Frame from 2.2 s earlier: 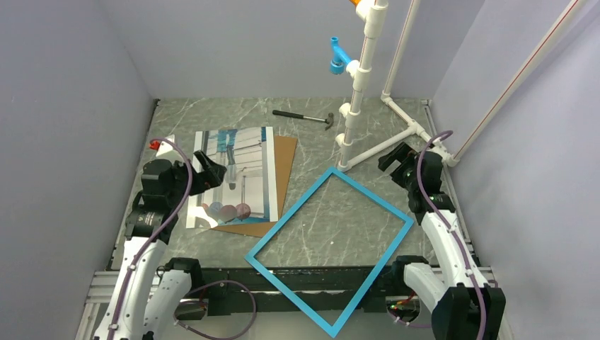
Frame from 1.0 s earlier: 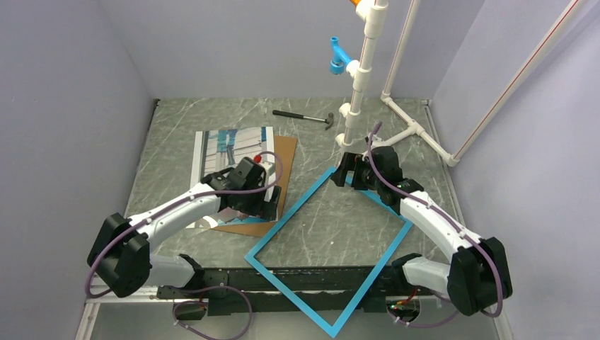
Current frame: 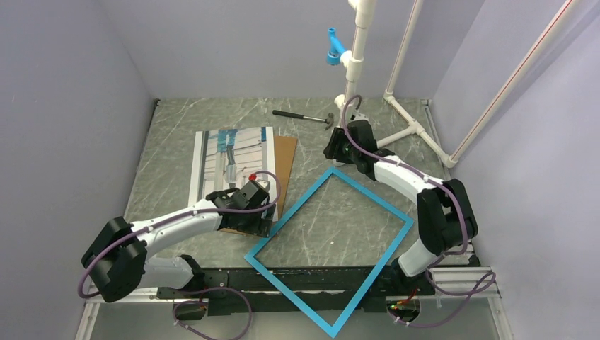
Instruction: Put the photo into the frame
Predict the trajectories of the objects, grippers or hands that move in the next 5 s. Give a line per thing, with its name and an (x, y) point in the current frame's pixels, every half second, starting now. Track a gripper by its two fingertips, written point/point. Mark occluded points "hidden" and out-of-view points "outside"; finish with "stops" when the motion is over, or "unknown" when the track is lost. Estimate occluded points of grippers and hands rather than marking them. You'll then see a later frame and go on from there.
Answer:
blue wooden picture frame: (331, 245) (331, 245) (331, 245) (329, 233) (311, 215) (303, 208) (307, 209) (307, 209) (312, 209) stops
robot's left gripper: (244, 228)/(268, 233) (245, 230)/(268, 236) (256, 234)/(274, 240) (267, 243)/(270, 243) (253, 236)/(257, 236) (245, 238)/(249, 238) (249, 236)/(276, 234) (244, 242)/(269, 238) (260, 239)/(269, 237) (247, 239)/(273, 235) (217, 224)/(246, 218)
robot's right gripper: (326, 151)/(338, 153) (322, 138)/(333, 141) (339, 140)/(354, 146) (350, 162)/(369, 169) (348, 165)/(368, 172) (338, 175)/(358, 180) (324, 185)/(344, 189) (307, 201)/(328, 202) (306, 199)/(327, 200) (296, 201)/(317, 200) (262, 202)/(282, 200)

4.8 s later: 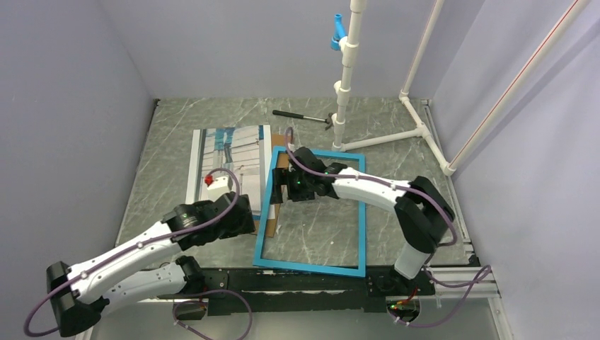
blue wooden picture frame: (314, 209) (314, 209) (310, 209) (305, 205) (303, 198) (298, 193) (278, 196) (263, 180) (267, 169) (282, 162) (296, 159)
robot's left gripper: (224, 228)/(252, 223) (213, 224)/(241, 218) (214, 229)/(242, 223) (220, 232)/(247, 227) (242, 228)/(257, 226) (249, 225)/(253, 224) (233, 209)/(238, 208) (229, 189)/(235, 189) (236, 176)/(243, 177) (265, 169)/(272, 170) (293, 170)/(303, 172)
robot's right gripper: (271, 202)/(293, 200) (260, 207)/(274, 206) (257, 208)/(262, 208) (254, 204)/(255, 204) (250, 191)/(251, 191) (251, 189)/(252, 190) (250, 176)/(268, 177) (271, 160)/(290, 161) (285, 153)/(304, 155) (308, 144)/(327, 148) (323, 145)/(343, 151)

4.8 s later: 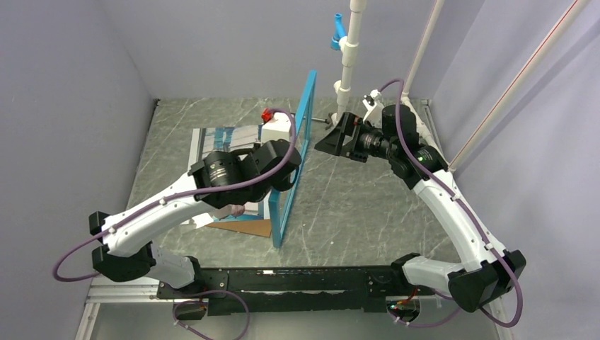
blue wooden picture frame: (293, 159) (299, 160) (304, 162) (308, 163) (312, 165) (314, 170) (310, 185) (305, 199) (304, 209) (305, 212) (304, 216)
robot's left gripper: (283, 168)/(290, 169) (305, 181)/(330, 188) (309, 187)/(338, 198) (289, 178)/(315, 185) (263, 186)/(292, 189) (249, 191)/(278, 192) (233, 197)/(262, 194) (236, 204)/(260, 200) (238, 218)/(260, 212) (245, 226)/(263, 222) (257, 222)/(258, 222)
robot's right gripper: (317, 145)/(336, 151) (331, 145)/(348, 153) (327, 142)/(341, 151) (311, 133)/(328, 139) (314, 141)/(321, 142) (319, 142)/(324, 143) (328, 145)/(333, 146) (326, 185)/(330, 187) (328, 186)/(335, 190) (327, 192)/(348, 200) (333, 195)/(356, 201)

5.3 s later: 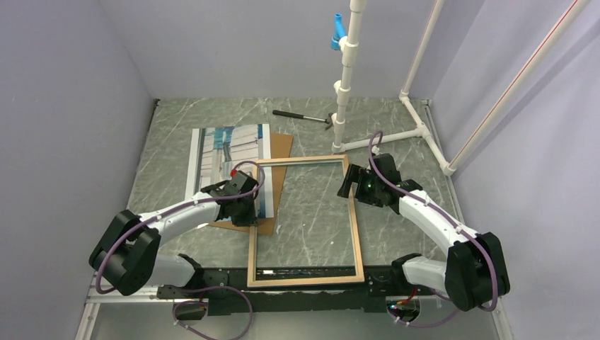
blue wooden picture frame: (304, 219) (305, 212) (310, 208) (324, 207) (337, 207) (343, 207) stops
robot's left gripper: (254, 224)/(255, 223) (255, 216)/(256, 216) (260, 211)/(261, 211) (271, 211)/(272, 211) (287, 209)/(289, 208) (295, 208)/(296, 208) (289, 200)/(301, 195) (274, 195)/(292, 189) (238, 198)/(258, 189) (234, 207)/(254, 199) (252, 201)/(271, 194)
robot's right gripper: (339, 193)/(363, 199) (345, 192)/(369, 198) (346, 185)/(370, 190) (343, 189)/(365, 192) (342, 189)/(364, 193) (340, 190)/(362, 194) (340, 194)/(361, 199) (338, 197)/(359, 202) (322, 203)/(344, 206) (303, 204)/(325, 205) (292, 199)/(314, 200)

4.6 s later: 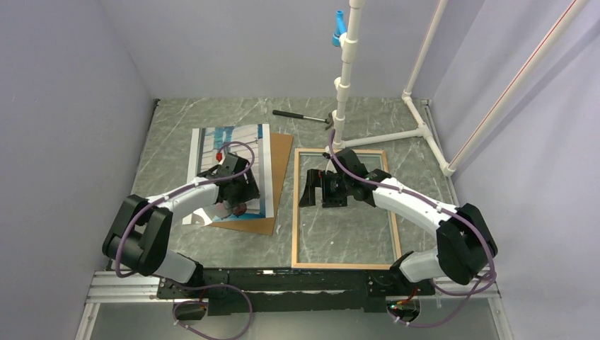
robot's left gripper: (240, 204)/(258, 197) (250, 203)/(269, 195) (213, 202)/(231, 187) (176, 222)/(198, 202) (168, 233)/(188, 212) (180, 228)/(199, 209) (189, 221)/(208, 204) (194, 223)/(213, 206) (180, 223)/(200, 205) (194, 217)/(210, 202) (197, 218)/(211, 205)
robot's right gripper: (300, 204)/(322, 205) (287, 195)/(309, 196) (267, 188)/(289, 188) (250, 186)/(271, 185) (246, 184)/(267, 183) (244, 188)/(263, 188) (247, 193)/(267, 195) (253, 189)/(274, 189) (259, 168)/(280, 168) (257, 178)/(276, 180) (263, 182)/(281, 186)

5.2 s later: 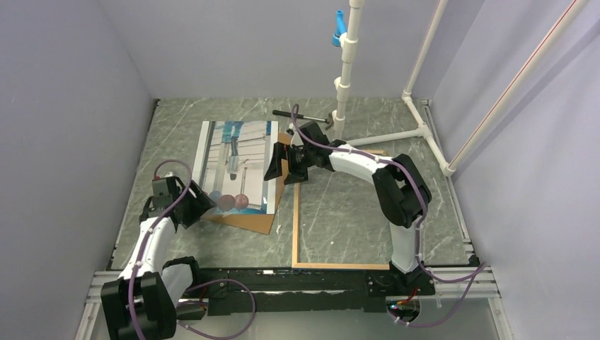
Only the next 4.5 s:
robot's left gripper: (201, 216)/(215, 204) (219, 220)/(233, 209) (210, 227)/(229, 213) (196, 226)/(214, 211) (196, 226)/(213, 212) (196, 225)/(214, 211) (205, 221)/(220, 210) (201, 222)/(217, 211) (189, 215)/(203, 205) (193, 211)/(204, 203)
robot's right gripper: (264, 179)/(282, 184) (277, 202)/(295, 204) (274, 188)/(295, 188) (270, 182)/(293, 181) (268, 184)/(290, 183) (265, 186)/(286, 185) (265, 192)/(285, 195) (266, 188)/(287, 190) (267, 188)/(288, 190) (267, 188)/(282, 194)

